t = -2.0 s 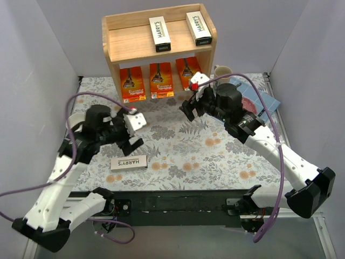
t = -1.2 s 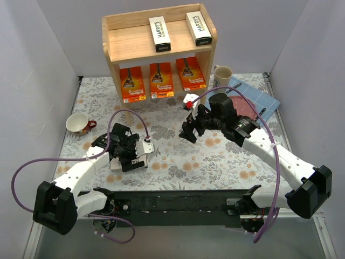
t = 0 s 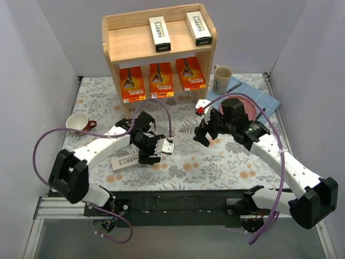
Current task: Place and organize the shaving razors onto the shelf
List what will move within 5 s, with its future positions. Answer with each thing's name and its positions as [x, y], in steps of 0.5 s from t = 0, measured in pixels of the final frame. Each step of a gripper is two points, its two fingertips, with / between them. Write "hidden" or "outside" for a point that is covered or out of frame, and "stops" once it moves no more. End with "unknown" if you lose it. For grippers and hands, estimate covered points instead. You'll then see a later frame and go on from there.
white Harry's razor box: [129, 161] [129, 161] [129, 161] [129, 161] [154, 153] [155, 150] [152, 150] [150, 148] [146, 144] stops
robot's left gripper: [156, 151]/[153, 164] [106, 142]/[119, 151] [81, 148]/[99, 145] [81, 147]/[99, 144] [94, 138]/[109, 134] [119, 139]/[133, 134] [131, 163]/[144, 157] [134, 161]/[144, 156] [122, 158]/[132, 151] [123, 161]/[136, 152] [131, 161]/[142, 151]
robot's right gripper: [193, 138]/[201, 122] [158, 151]/[159, 135] [136, 159]/[133, 144] [134, 169]/[131, 155] [152, 156]/[159, 149] [145, 157]/[159, 154] [171, 150]/[186, 147] [173, 157]/[173, 157] [153, 164]/[153, 164] [156, 161]/[156, 161] [158, 148]/[158, 148]

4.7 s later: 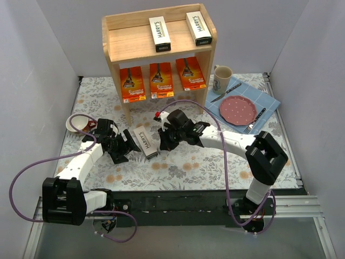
white Harry's razor box: [146, 142] [143, 144] [142, 144] [142, 144] [143, 144] [139, 144] [115, 130] [85, 71] [84, 26] [120, 25] [132, 35]
robot's left gripper: [128, 160]/[140, 151] [130, 159]/[142, 149] [131, 158]/[143, 150] [133, 158]/[146, 151] [139, 156]/[151, 149] [136, 155]/[146, 151] [115, 144]/[124, 138] [89, 89]/[98, 81] [90, 47]/[99, 41] [119, 44]/[127, 40] [121, 41]/[133, 35]
robot's right gripper: [160, 149]/[160, 149] [153, 147]/[153, 147] [156, 155]/[156, 155] [179, 151]/[179, 151] [185, 151]/[185, 151] [188, 148]/[188, 148] [188, 143]/[188, 143] [195, 143]/[195, 143] [201, 147]/[201, 147] [202, 147]/[202, 147] [205, 148]/[205, 148]

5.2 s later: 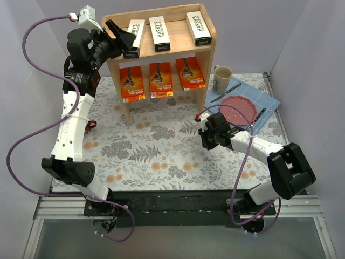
robot's left gripper: [120, 40]/[133, 34] [108, 20]/[125, 18] [93, 48]/[111, 45] [85, 55]/[103, 52] [87, 58]/[105, 54] [89, 61]/[107, 57] [89, 63]/[106, 59] [88, 63]/[106, 59] [89, 65]/[106, 61] [96, 61]/[112, 59] [98, 62]/[114, 60]
robot's right gripper: [203, 145]/[203, 145] [170, 79]/[175, 73] [130, 74]/[138, 61] [131, 68]/[140, 56] [135, 63]/[146, 51] [131, 61]/[142, 51] [128, 62]/[140, 50] [131, 54]/[143, 43] [135, 46]/[147, 36] [131, 49]/[145, 37] [130, 47]/[142, 34]

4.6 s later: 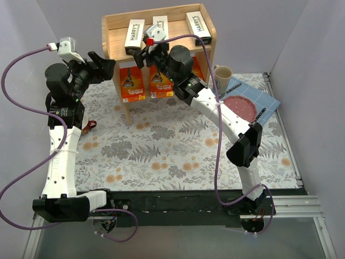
white Harry's razor box: [135, 37] [135, 37] [136, 36] [138, 36] [138, 36] [138, 36] [140, 34] [143, 32] stops
robot's left gripper: [97, 62]/[114, 60] [98, 62]/[114, 60] [99, 60]/[115, 59] [126, 15]/[146, 16] [137, 34]/[159, 35] [125, 33]/[150, 34] [121, 43]/[145, 43] [122, 49]/[145, 49] [122, 46]/[144, 44] [119, 37]/[137, 31] [122, 35]/[140, 31]
robot's right gripper: [130, 49]/[144, 37] [129, 48]/[140, 35] [126, 51]/[137, 38] [156, 54]/[171, 41] [181, 60]/[197, 49] [186, 61]/[200, 51] [185, 61]/[199, 52] [184, 62]/[198, 53] stops

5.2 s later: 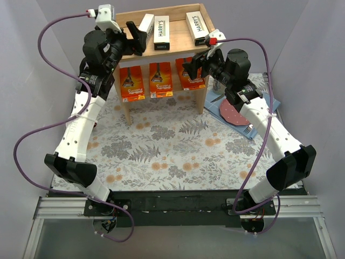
white Harry's razor box: [144, 32] [144, 32] [137, 33] [131, 40] [122, 49] [118, 53] [120, 54] [120, 51] [116, 48] stops
robot's left gripper: [126, 34]/[146, 32] [127, 38]/[144, 38] [132, 47]/[140, 46] [130, 58]/[132, 51] [115, 66]/[115, 58] [111, 71]/[111, 61] [110, 68]/[110, 57] [116, 67]/[116, 54] [123, 64]/[124, 51] [123, 63]/[124, 49] [125, 67]/[127, 50]
robot's right gripper: [183, 63]/[197, 54] [183, 63]/[197, 54] [183, 64]/[197, 54] [176, 68]/[189, 57] [152, 65]/[163, 50] [129, 64]/[140, 51] [131, 50]/[138, 43] [125, 44]/[134, 37] [124, 43]/[132, 36] [123, 42]/[132, 36] [126, 42]/[135, 35]

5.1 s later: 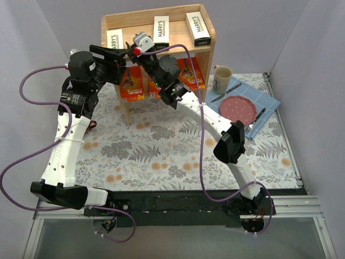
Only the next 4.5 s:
white Harry's razor box: [162, 33] [162, 33] [162, 33] [162, 33] [162, 33] [160, 33] [153, 37] [151, 38] [151, 37] [155, 37]
robot's left gripper: [126, 67]/[127, 50] [126, 76]/[130, 60] [126, 92]/[134, 87] [125, 86]/[135, 80] [122, 82]/[131, 75] [120, 80]/[130, 72] [119, 80]/[128, 72] stops
robot's right gripper: [126, 42]/[135, 35] [130, 44]/[139, 36] [146, 29]/[169, 16] [146, 43]/[167, 31] [150, 43]/[167, 34] [154, 42]/[169, 35] [147, 47]/[161, 40] [144, 51]/[162, 42] [147, 48]/[161, 43] [148, 48]/[165, 41]

